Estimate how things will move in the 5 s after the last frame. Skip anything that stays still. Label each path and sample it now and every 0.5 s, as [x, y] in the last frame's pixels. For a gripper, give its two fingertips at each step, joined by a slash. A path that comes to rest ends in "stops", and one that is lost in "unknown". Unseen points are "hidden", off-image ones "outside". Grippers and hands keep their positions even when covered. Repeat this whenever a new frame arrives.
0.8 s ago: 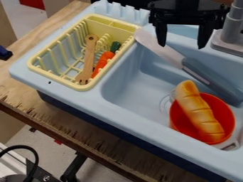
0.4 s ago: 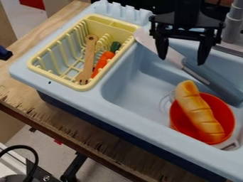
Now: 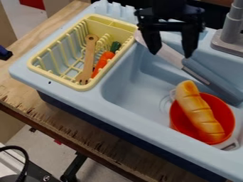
toy bread loaf: [199, 111] [199, 111] [199, 111] [200, 111] [201, 110] [203, 110] [202, 106] [201, 101] [199, 80] [179, 36] [184, 13]
black robot gripper: [155, 54]/[188, 58] [161, 65]/[193, 70] [167, 76]/[199, 83] [173, 86]/[204, 94] [178, 93]/[208, 102] [183, 100]/[212, 111] [185, 97]/[212, 107] [186, 91]/[211, 99] [185, 73]/[212, 76] [165, 37]/[188, 32] [166, 9]/[186, 1]

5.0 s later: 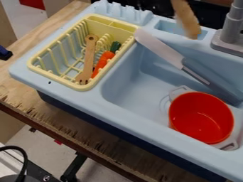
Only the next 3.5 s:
toy bread loaf: [184, 13] [184, 14] [183, 15] [182, 20] [181, 26] [181, 27] [181, 28] [181, 29]
black robot gripper: [166, 9]/[186, 1] [169, 14]/[187, 4] [172, 19]/[187, 8] [170, 25]/[185, 13] [167, 32]/[181, 19] [156, 42]/[179, 33] [146, 52]/[176, 47] [136, 62]/[174, 61]

